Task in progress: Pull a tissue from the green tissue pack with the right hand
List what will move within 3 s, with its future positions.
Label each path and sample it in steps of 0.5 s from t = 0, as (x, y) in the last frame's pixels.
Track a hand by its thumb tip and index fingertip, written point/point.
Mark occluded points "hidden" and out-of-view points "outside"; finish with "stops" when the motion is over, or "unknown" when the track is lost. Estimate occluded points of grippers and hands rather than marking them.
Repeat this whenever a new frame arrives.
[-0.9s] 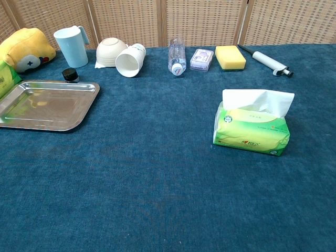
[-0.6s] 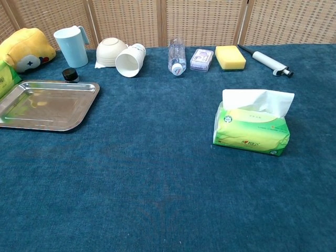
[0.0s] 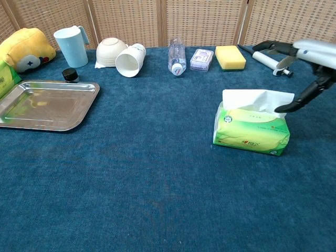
white tissue: (257, 103) (254, 97) (252, 77) (191, 110) (150, 152) (158, 173) (178, 181)
green tissue pack: (251, 130) (252, 126) (253, 121) stops
silver and black robot hand: (275, 110)/(253, 48) (257, 98)/(256, 89) (255, 62)/(261, 54) (197, 104)/(200, 93) (160, 150)/(163, 138) (173, 152)/(140, 92) (243, 114)/(208, 37)

